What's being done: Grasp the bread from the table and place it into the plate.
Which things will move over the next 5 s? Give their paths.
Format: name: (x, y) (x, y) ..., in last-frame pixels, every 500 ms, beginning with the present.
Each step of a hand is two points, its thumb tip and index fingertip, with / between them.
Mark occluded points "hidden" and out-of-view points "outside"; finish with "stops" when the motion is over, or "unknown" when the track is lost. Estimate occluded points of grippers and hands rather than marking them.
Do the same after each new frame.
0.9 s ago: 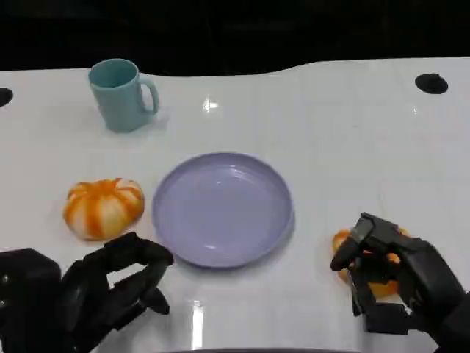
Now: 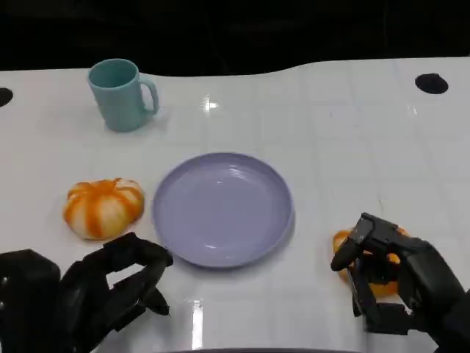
orange-striped bread bun: (373, 261) (373, 261) (373, 261) (373, 261) (373, 261) (373, 261) (373, 254) (372, 245) (359, 225) (330, 201) (280, 195)
left robot hand: (162, 265)/(172, 263) (162, 265)/(172, 263) (162, 266)/(172, 263) (163, 267)/(173, 264) (165, 266)/(176, 264) (166, 267)/(177, 265) (167, 267)/(178, 265) (168, 268)/(179, 265) (169, 268)/(180, 265) stops
right robot hand: (350, 268)/(333, 268) (353, 278)/(331, 262) (368, 297)/(332, 231) (383, 314)/(330, 224) (388, 312)/(331, 232) (390, 303)/(338, 242) (384, 290)/(341, 239) (375, 276)/(343, 234) (359, 256)/(332, 216) (332, 234)/(304, 193) (283, 226)/(253, 187)

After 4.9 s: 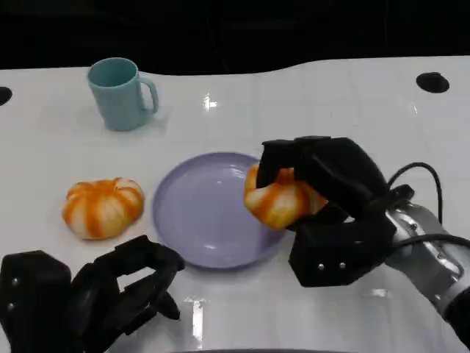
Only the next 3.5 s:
orange-striped bread bun: (285, 195) (260, 195) (239, 212) (219, 229) stops
right robot hand: (287, 227)/(258, 187) (267, 224)/(233, 186) (256, 217)/(224, 170) (246, 211)/(216, 154) (280, 226)/(256, 191) (315, 241)/(295, 228) (333, 256)/(318, 250) (347, 271)/(336, 268)

